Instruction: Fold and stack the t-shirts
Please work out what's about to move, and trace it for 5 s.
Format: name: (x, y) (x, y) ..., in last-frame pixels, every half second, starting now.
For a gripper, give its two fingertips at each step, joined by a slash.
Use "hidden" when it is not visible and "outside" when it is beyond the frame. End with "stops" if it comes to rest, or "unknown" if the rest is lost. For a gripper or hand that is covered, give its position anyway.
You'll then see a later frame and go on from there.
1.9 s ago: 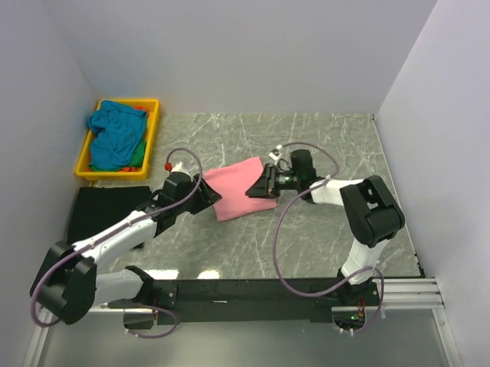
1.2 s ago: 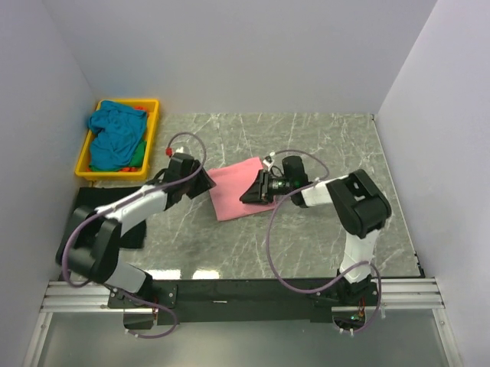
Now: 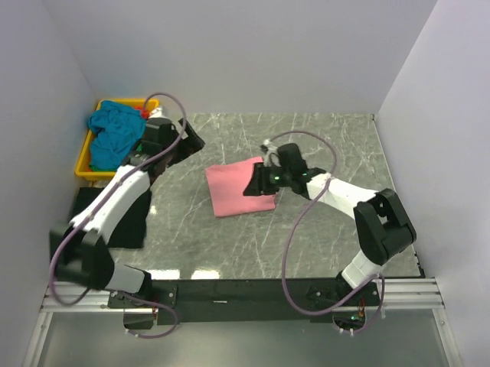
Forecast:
folded pink t-shirt: (240, 187) (241, 187) (241, 187) (241, 186) (242, 186) (242, 186) (242, 186) (242, 186) (242, 185) (240, 186) (231, 193)
robot's left gripper: (183, 155)/(203, 143) (154, 208)/(176, 194) (148, 211)/(169, 196) (153, 209)/(173, 194) (168, 205)/(184, 189) (188, 205)/(202, 188) (205, 205)/(217, 187) (211, 205)/(222, 186) (217, 204)/(226, 188) (221, 198)/(221, 198) (209, 200)/(209, 200)
robot's right gripper: (244, 193)/(250, 193) (213, 217)/(223, 208) (216, 222)/(224, 211) (220, 215)/(221, 213) (225, 216)/(225, 216) (224, 214)/(224, 214) (226, 209)/(226, 209) (228, 201)/(228, 201) (230, 198)/(230, 198) (230, 200)/(230, 200) (229, 209)/(244, 200)

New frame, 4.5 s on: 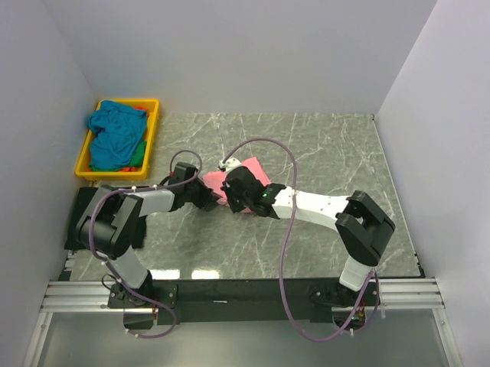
folded pink t-shirt: (240, 186) (231, 193) (199, 204) (171, 207) (159, 205) (148, 205) (139, 208) (127, 206) (124, 206) (119, 207) (116, 209)
robot's left gripper: (221, 198)/(221, 198) (208, 201)/(208, 201) (174, 211)/(174, 211) (145, 195)/(145, 195) (138, 188)/(138, 188) (126, 190)/(126, 190) (116, 197)/(116, 197) (102, 198)/(102, 198) (96, 199)/(96, 199) (90, 200)/(90, 200) (87, 204)/(89, 205)
robot's right gripper: (230, 201)/(230, 201) (230, 208)/(245, 199) (250, 215)/(267, 206) (257, 218)/(276, 206) (258, 220)/(278, 208) (258, 220)/(277, 208) (257, 221)/(276, 210) (257, 222)/(275, 210) (256, 223)/(274, 211) stops

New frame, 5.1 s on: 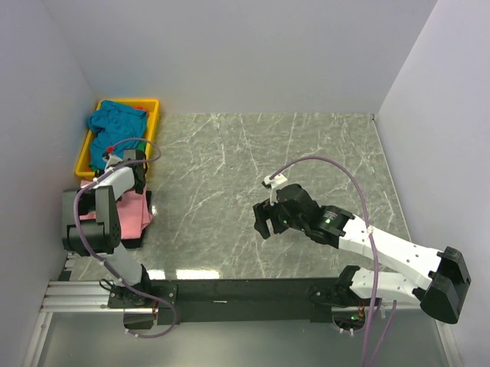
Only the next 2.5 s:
robot's left gripper: (85, 204)/(90, 205) (75, 198)/(93, 195) (78, 176)/(107, 159) (79, 190)/(108, 172) (68, 213)/(96, 193) (70, 212)/(98, 192)
robot's right gripper: (255, 226)/(273, 214) (257, 225)/(275, 214) (290, 184)/(313, 186) (353, 178)/(376, 186) (355, 184)/(379, 192) (352, 186)/(376, 192)

